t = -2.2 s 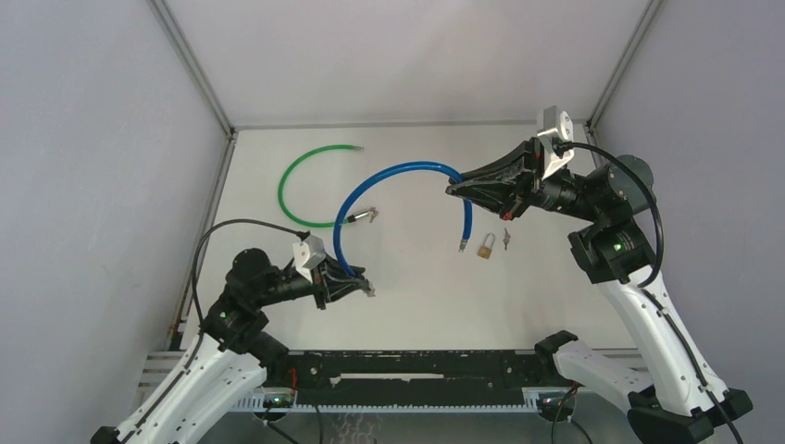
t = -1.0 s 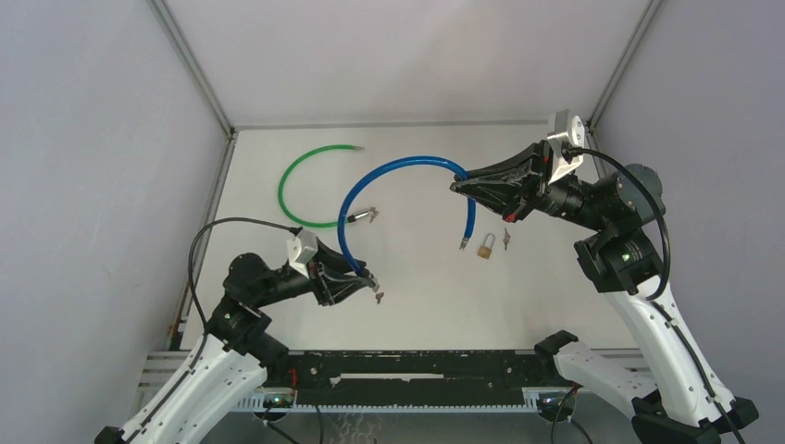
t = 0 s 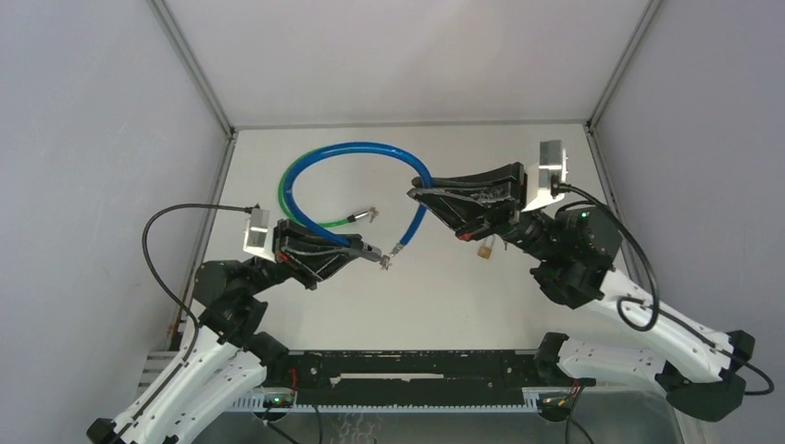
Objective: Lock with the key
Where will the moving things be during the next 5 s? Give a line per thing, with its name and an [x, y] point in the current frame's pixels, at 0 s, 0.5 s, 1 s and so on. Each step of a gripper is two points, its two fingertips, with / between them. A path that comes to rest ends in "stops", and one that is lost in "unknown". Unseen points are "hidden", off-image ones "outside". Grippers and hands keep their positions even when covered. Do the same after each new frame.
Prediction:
blue cable lock: [356, 196] [329, 185] [336, 183] [327, 182] [324, 183] [320, 180] [314, 178] [308, 186] [312, 188] [306, 191] [302, 191]
blue lock's key set: [385, 261] [383, 273] [378, 262] [377, 257] [377, 257] [378, 258] [372, 252] [364, 248] [358, 247] stops
robot's left gripper: [362, 241]/[362, 245] [352, 238]/[352, 243] [349, 233]/[349, 237] [349, 233]/[349, 238] [348, 233]/[349, 238] [347, 231]/[347, 236] [341, 225]/[341, 229] [335, 218]/[336, 222] [331, 220]/[332, 225] [325, 222]/[326, 227] [322, 221]/[323, 227]
robot's right gripper: [411, 182]/[411, 182] [384, 168]/[384, 168] [390, 169]/[390, 169] [379, 168]/[379, 168] [377, 169]/[377, 169] [369, 166]/[369, 166] [366, 171]/[366, 171] [358, 188]/[358, 188] [358, 205]/[358, 191] [364, 236]/[368, 187] [352, 249]/[353, 222]

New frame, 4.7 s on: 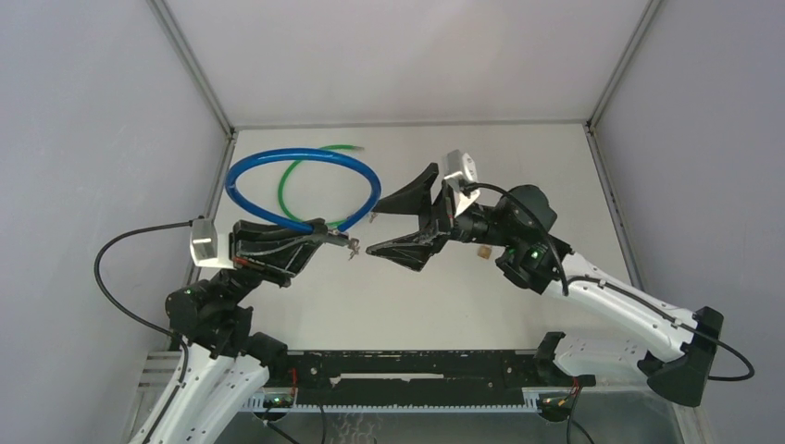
blue cable lock: [304, 193] [301, 190] [296, 189] [285, 175] [274, 162] [264, 161] [290, 156] [313, 162] [314, 168] [316, 175] [320, 183]
blue lock's key set: [355, 248] [355, 248] [350, 243] [347, 237] [344, 230] [338, 224] [342, 229] [345, 242] [347, 241] [352, 244] [357, 248]
robot's left gripper: [323, 223]/[324, 228] [322, 222]/[323, 227] [320, 220]/[321, 225] [314, 214]/[316, 218] [313, 210]/[314, 214] [303, 203]/[304, 206] [316, 207]/[318, 209] [319, 211]/[321, 214] [320, 214]/[322, 217] [324, 220]/[326, 224] [329, 226]/[331, 229]
robot's right gripper: [368, 246]/[368, 206] [348, 250]/[349, 226] [346, 244]/[346, 242] [342, 235]/[342, 235] [342, 231]/[342, 231] [334, 221]/[334, 221] [331, 237]/[351, 200] [364, 211]/[388, 171] [345, 194]/[355, 178] [354, 189]/[354, 189] [360, 197]/[360, 197]

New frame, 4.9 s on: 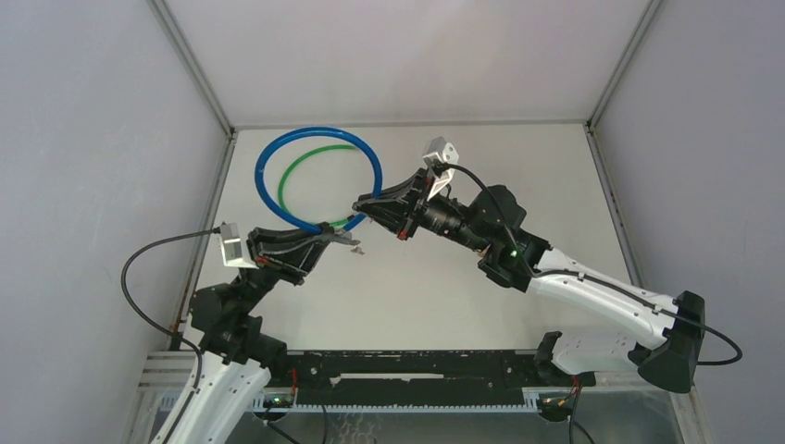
blue cable lock: [319, 183] [330, 185] [326, 185] [322, 184] [319, 181] [312, 173] [303, 173] [291, 187] [294, 183] [318, 180] [351, 193]
blue lock's key set: [357, 248] [353, 249] [354, 250] [353, 248] [353, 251] [363, 259] [385, 266] [430, 271] [441, 279] stops
robot's left gripper: [328, 225]/[330, 228] [329, 224]/[331, 228] [329, 225]/[330, 228] [326, 224]/[328, 227] [326, 224]/[327, 227] [326, 223]/[327, 227] [303, 213]/[305, 218] [303, 216]/[305, 220] [308, 216]/[310, 220] [315, 219]/[317, 222] [332, 230]/[334, 232]
robot's right gripper: [359, 196]/[359, 196] [372, 210]/[387, 169] [366, 247]/[370, 220] [348, 252]/[348, 245] [344, 249]/[345, 240] [347, 243]/[347, 243] [384, 260]/[384, 260] [436, 260]/[436, 260] [442, 278]/[442, 278] [422, 239]/[448, 239] [372, 189]/[388, 166]

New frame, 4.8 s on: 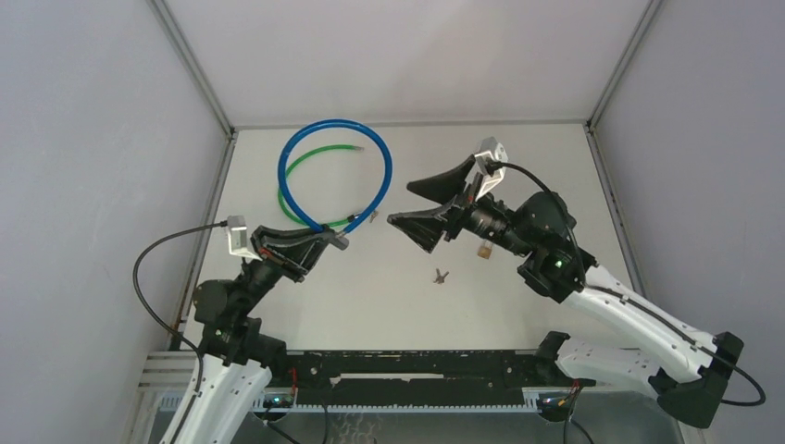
blue cable lock: [335, 179] [377, 217] [420, 254] [426, 275] [431, 277] stops
green cable lock: [318, 188] [318, 188] [318, 188] [318, 188] [318, 188] [318, 188] [318, 198] [318, 216] [316, 232] stops
green lock's key set: [373, 215] [373, 215] [373, 215] [373, 215] [373, 215] [373, 215] [374, 219] [377, 226] [380, 236] [384, 248] [384, 251]
robot's left gripper: [329, 227]/[331, 229] [332, 230]/[335, 233] [304, 215]/[325, 225] [303, 217]/[325, 226] [300, 212]/[332, 226] [305, 225]/[315, 247] [326, 213]/[332, 227] [341, 242]/[341, 242] [339, 265]/[352, 278] [263, 208]/[293, 214] [278, 235]/[278, 235]
robot's right gripper: [389, 213]/[406, 184] [380, 170]/[380, 170] [435, 231]/[436, 231] [451, 260]/[454, 261] [439, 245]/[467, 244] [430, 238]/[462, 232] [426, 242]/[458, 235] [428, 243]/[460, 236] [395, 242]/[420, 243] [397, 235]/[424, 235] [410, 232]/[439, 230]

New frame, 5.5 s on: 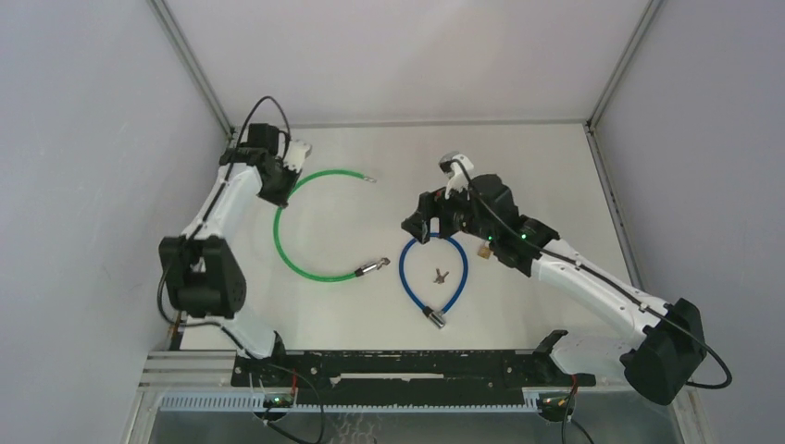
green cable lock: [320, 228] [322, 240] [323, 252] [338, 242] [358, 226] [375, 231] [395, 248] [397, 302] [401, 324] stops
green lock's key set: [384, 262] [373, 281] [363, 300] [371, 293] [385, 278] [407, 273] [448, 261] [450, 256] hidden [454, 270] [454, 270]
robot's left gripper: [284, 205]/[284, 205] [301, 203]/[301, 203] [301, 206]/[301, 206] [294, 195]/[313, 221] [286, 229]/[315, 254] [319, 238]/[338, 265] [341, 239]/[356, 265] [327, 232]/[348, 254] [305, 225]/[333, 251] [277, 224]/[313, 238] [274, 226]/[310, 238]
robot's right gripper: [404, 223]/[429, 211] [365, 201]/[381, 180] [362, 219]/[368, 210] [377, 211]/[377, 211] [398, 198]/[398, 198] [425, 172]/[425, 172] [461, 146]/[461, 146] [412, 183]/[426, 172] [393, 320]/[406, 297] [356, 355]/[372, 337] [364, 365]/[380, 352]

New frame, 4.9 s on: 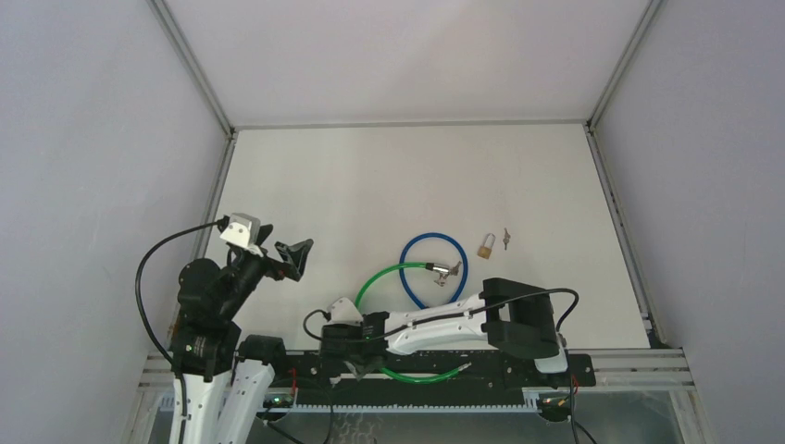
green cable lock: [401, 324] [402, 309] [403, 294] [404, 283] [406, 277] [400, 256] [397, 254] [398, 252] [406, 233] [394, 212] [376, 216]
green lock's key set: [454, 270] hidden hidden hidden hidden [428, 259] [419, 263] [415, 263] [417, 279] [399, 270] [390, 273]
robot's left gripper: [274, 226]/[310, 239] [277, 227]/[312, 239] [310, 258]/[323, 293] [364, 251]/[357, 288] [375, 263]/[375, 263] [363, 235]/[363, 238] [358, 240]/[358, 243] [356, 239]/[357, 242] [351, 221]/[360, 265] [345, 243]/[361, 284] [352, 256]/[364, 285]
robot's right gripper: [361, 365]/[377, 352] [379, 357]/[379, 357] [381, 327]/[381, 327] [388, 302]/[388, 302] [393, 294]/[393, 294] [422, 263]/[436, 230] [443, 271]/[454, 245] [443, 266]/[452, 247] [452, 237]/[452, 237] [466, 206]/[466, 206] [458, 191]/[458, 191]

